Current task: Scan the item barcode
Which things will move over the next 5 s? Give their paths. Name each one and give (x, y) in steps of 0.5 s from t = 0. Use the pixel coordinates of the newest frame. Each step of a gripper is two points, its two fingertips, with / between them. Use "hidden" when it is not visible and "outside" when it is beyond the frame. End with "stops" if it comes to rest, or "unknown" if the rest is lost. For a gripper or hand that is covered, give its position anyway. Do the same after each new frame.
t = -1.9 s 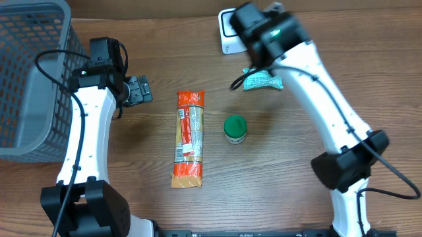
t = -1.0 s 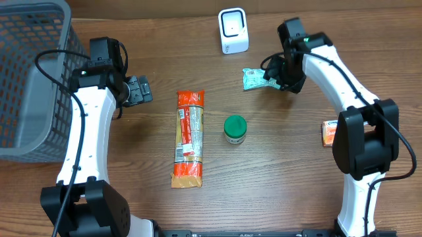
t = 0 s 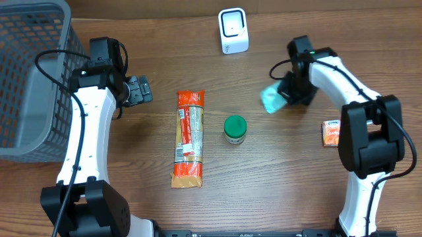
teal packet: (280, 94) (315, 120) (336, 111) (337, 109) (342, 110) (347, 110) hidden (346, 109) stops
small orange pack: (332, 133) (336, 135) (336, 136) (337, 137) (339, 139) (342, 140) (342, 140) hidden hidden hidden hidden
robot's right gripper: (290, 101)/(290, 101) (326, 122)/(326, 122) (322, 98)/(331, 100) (317, 97)/(317, 97) (323, 109)/(323, 109) (338, 116)/(338, 116) (251, 100)/(279, 100) (225, 115)/(257, 114) (213, 117)/(239, 122) (221, 116)/(248, 123) (225, 119)/(250, 127)

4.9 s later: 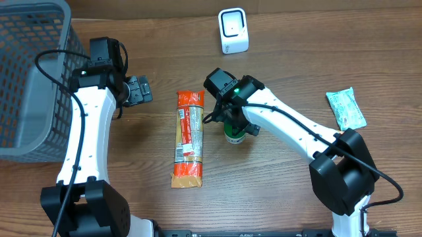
robot's right gripper: (224, 118)/(251, 127) (227, 121)/(252, 129) (224, 124)/(250, 131) (226, 125)/(247, 131) (230, 124)/(250, 125) (230, 127)/(253, 120) (227, 128)/(254, 122) (228, 128)/(254, 126) (228, 126)/(254, 128) (225, 122)/(253, 126) (230, 124)/(253, 127)

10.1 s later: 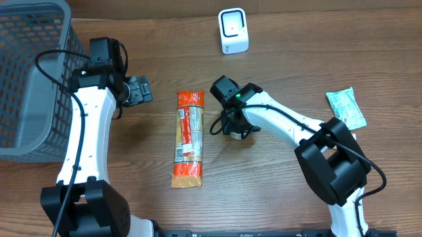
green-lidded jar: (238, 126) (235, 117) hidden hidden hidden hidden hidden (231, 7) stops
robot's right gripper: (231, 129)/(249, 127) (227, 121)/(245, 117) (230, 72)/(251, 71) (239, 36)/(259, 38) (229, 20)/(248, 20) (225, 14)/(242, 14) outside (225, 1)/(243, 2) (226, 4)/(243, 5) stops

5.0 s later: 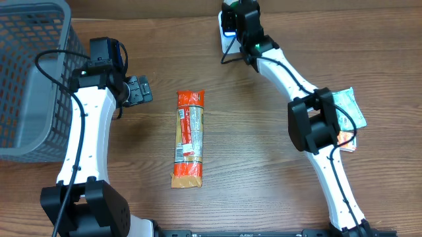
green-lidded jar: (232, 9) hidden (305, 91) (310, 98) (312, 105) (313, 106) (313, 106) (327, 113) (338, 120) hidden hidden
robot's right gripper: (227, 5)/(245, 5) (256, 28)/(276, 26) (295, 91)/(315, 89) (303, 103)/(323, 102) (298, 105)/(330, 104) (300, 88)/(333, 87) (299, 67)/(299, 67) (310, 103)/(310, 103) (321, 113)/(321, 113) (233, 102)/(254, 101) (178, 128)/(197, 122)

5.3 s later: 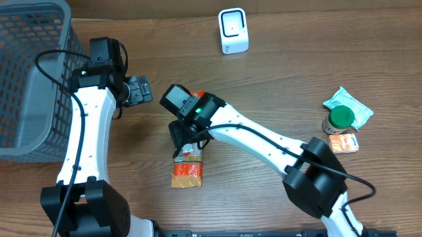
thin red sachet: (186, 131) (186, 131) (186, 131) (186, 131) (186, 132) (189, 131) (192, 131) (193, 130) (205, 139) (207, 146) (201, 142)
robot's right gripper: (177, 141)/(196, 135) (183, 142)/(195, 138) (188, 144)/(195, 142) (187, 144)/(195, 142) (187, 147)/(195, 145) (190, 147)/(191, 147) (196, 145)/(198, 144) (198, 145)/(199, 145) (211, 139)/(211, 139) (224, 161)/(224, 161) (207, 148)/(207, 148)

